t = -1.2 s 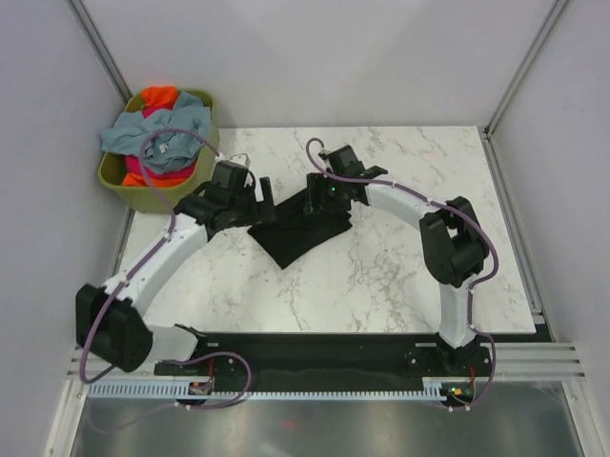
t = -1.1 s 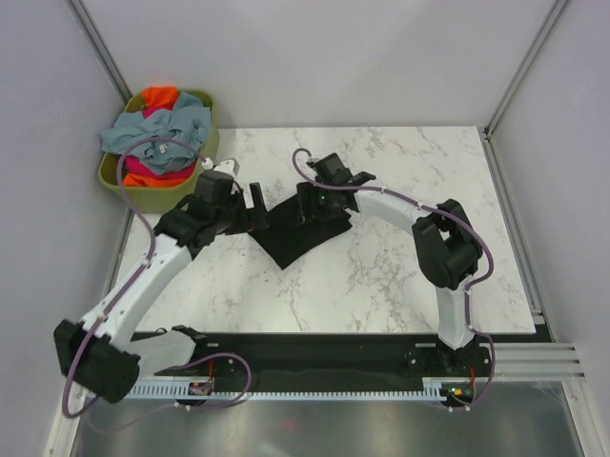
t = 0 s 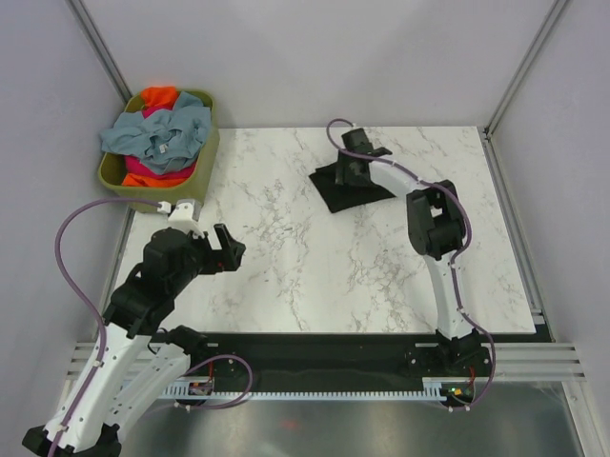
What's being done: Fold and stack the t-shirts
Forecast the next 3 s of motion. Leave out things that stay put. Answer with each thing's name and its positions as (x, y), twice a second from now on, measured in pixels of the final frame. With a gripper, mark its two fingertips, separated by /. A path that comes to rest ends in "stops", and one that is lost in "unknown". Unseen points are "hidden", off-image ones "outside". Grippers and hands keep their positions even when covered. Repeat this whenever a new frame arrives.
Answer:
folded black t-shirt: (352, 184) (403, 164) (430, 154) (446, 147) stops
robot's right gripper: (344, 183)/(366, 185) (402, 161)/(423, 167) (422, 150)/(446, 156) (433, 143)/(457, 151) (426, 131)/(453, 136) (456, 110)/(488, 124) (423, 200)/(452, 209)

